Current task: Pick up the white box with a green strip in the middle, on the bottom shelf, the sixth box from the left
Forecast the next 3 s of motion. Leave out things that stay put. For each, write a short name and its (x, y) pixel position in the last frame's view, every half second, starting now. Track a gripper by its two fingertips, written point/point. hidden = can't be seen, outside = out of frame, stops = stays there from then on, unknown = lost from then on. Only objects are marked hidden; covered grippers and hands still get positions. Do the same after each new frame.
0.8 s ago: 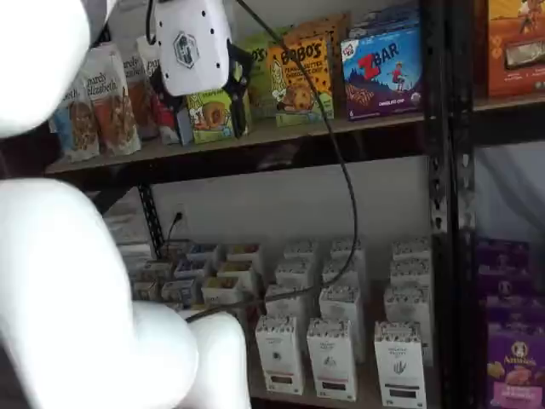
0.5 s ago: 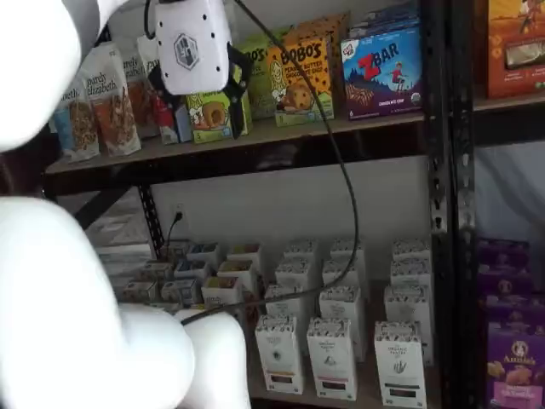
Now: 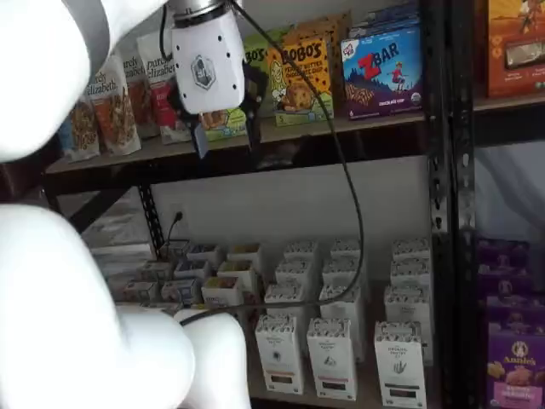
gripper: (205, 148)/(253, 142) (229, 192)/(275, 188) (248, 240)/(292, 237) (262, 284)/(303, 282) (273, 333)/(313, 332) (288, 356)/(326, 355) (315, 357)/(353, 357)

